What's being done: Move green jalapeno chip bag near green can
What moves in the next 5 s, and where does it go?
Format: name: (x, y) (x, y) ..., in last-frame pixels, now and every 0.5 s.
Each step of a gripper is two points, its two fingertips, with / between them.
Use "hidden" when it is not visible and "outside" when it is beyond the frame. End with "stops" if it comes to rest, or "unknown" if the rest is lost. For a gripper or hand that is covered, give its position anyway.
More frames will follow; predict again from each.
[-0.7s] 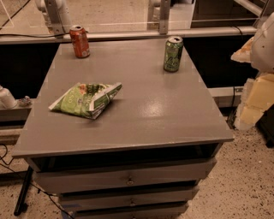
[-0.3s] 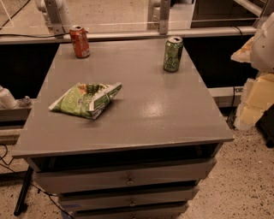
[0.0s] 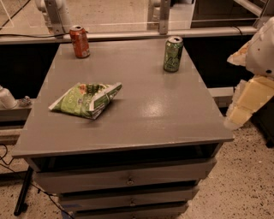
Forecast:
green jalapeno chip bag: (86, 100) (86, 100) (86, 100) (86, 100) (86, 100) (84, 100) (80, 101) (83, 96) (96, 93) (111, 93) (134, 91)
robot gripper: (229, 127)/(228, 60) (176, 118)/(188, 63) (147, 114)/(163, 64) (129, 113)/(145, 65) (111, 113)/(127, 66) (97, 117)/(109, 73) (89, 118)/(100, 80) (97, 107)/(101, 92) (111, 99)/(114, 92) (126, 96)/(129, 90) (149, 95)/(152, 89)

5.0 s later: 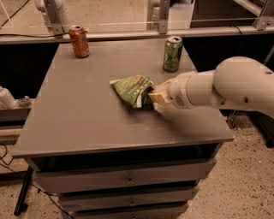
green jalapeno chip bag: (134, 91) (160, 89) (176, 84) (182, 77) (176, 68) (171, 68) (166, 68) (162, 68) (162, 70) stops
green soda can: (173, 54) (173, 54) (173, 54) (173, 52) (173, 48) (173, 48) stops
robot gripper: (149, 95)/(152, 89) (173, 95)/(176, 89) (188, 92)/(190, 87) (192, 84)/(194, 80) (185, 73)/(188, 68) (180, 72)/(183, 67) (175, 71)/(178, 67) (169, 73)/(174, 65) (163, 81)/(179, 61) (158, 88)/(184, 58) (165, 81)/(193, 50)

